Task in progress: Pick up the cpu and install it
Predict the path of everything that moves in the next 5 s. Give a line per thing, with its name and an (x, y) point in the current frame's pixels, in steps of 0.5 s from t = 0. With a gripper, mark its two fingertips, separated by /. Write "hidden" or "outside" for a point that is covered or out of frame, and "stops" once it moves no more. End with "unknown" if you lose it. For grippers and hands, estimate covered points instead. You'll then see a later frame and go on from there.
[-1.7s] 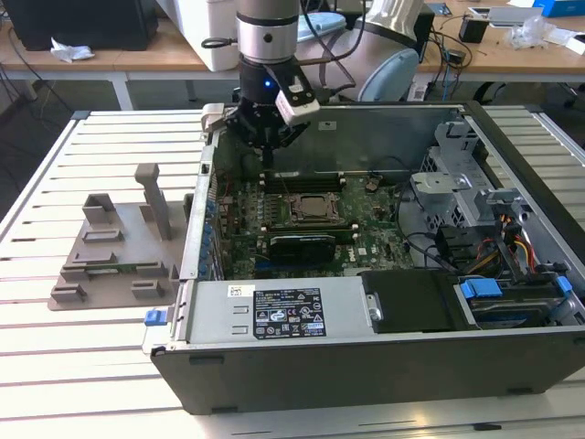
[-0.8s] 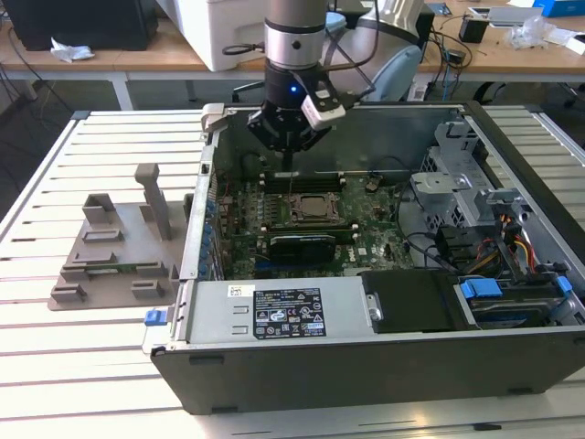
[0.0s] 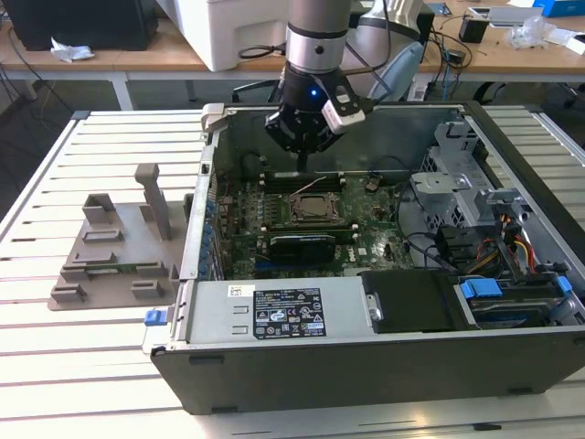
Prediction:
gripper: (300, 169)/(300, 169) (302, 175)/(302, 175) (303, 182)/(302, 182) (308, 186)/(308, 185) (314, 189)/(314, 189) (318, 191)/(318, 191) (319, 192)/(319, 192) (319, 191)/(319, 191) (320, 186)/(320, 186) (322, 196)/(322, 196) (323, 198)/(323, 198)

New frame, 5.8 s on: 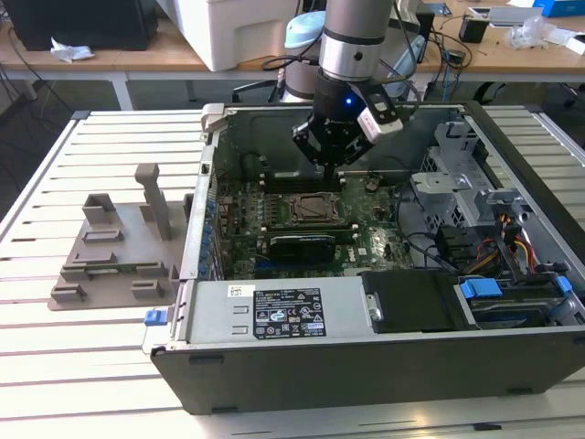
front metal CPU socket lever: (312, 211) (312, 211) (312, 211) (312, 211) (312, 211) (311, 213) (311, 217) (310, 220) stops
gripper: (325, 183)/(325, 183) (325, 183)/(325, 183) (326, 187)/(325, 187) (324, 200)/(324, 200) (322, 210)/(321, 210) (319, 213)/(319, 213) (315, 216)/(315, 216) (310, 221)/(309, 221) (299, 223)/(299, 223) (290, 225)/(289, 225) (287, 225)/(287, 225)

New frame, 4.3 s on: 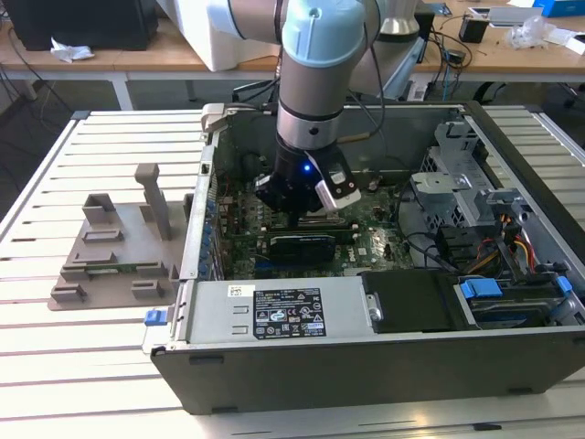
gripper: (292, 225)/(292, 225) (288, 225)/(288, 225) (287, 223)/(286, 223) (286, 221)/(286, 221) (286, 218)/(286, 218) (292, 211)/(291, 211) (305, 210)/(305, 210) (316, 202)/(316, 202) (317, 194)/(316, 194) (318, 182)/(318, 182) (319, 174)/(319, 174)

